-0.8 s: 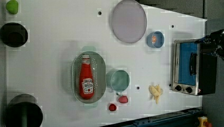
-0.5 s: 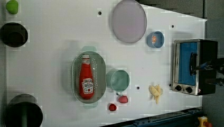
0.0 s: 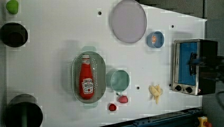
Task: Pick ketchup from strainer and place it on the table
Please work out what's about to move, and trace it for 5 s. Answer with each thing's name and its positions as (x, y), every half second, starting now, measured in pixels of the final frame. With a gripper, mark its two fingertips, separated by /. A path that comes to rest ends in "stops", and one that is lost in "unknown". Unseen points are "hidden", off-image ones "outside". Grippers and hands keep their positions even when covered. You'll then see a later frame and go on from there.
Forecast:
red ketchup bottle: (86, 79) (86, 79) (86, 79) (86, 79) (86, 79) (87, 79) (87, 79) (93, 77) (107, 69) (140, 43) (170, 34)
black robot gripper: (187, 62)/(199, 74) (134, 81)/(145, 86) (98, 88)/(108, 90) (85, 86)/(94, 88) (81, 85)/(92, 86) (79, 83)/(92, 84) (80, 84)/(91, 84) (85, 82)/(96, 83) (98, 75)/(108, 78) (130, 46)/(141, 54) (162, 36)/(173, 44)

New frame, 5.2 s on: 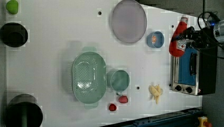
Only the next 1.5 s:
red ketchup bottle: (179, 38) (174, 47) (158, 54) (149, 56)
black robot gripper: (171, 40)/(182, 47) (166, 50)/(176, 55) (153, 56)/(161, 61) (144, 58)/(152, 62)

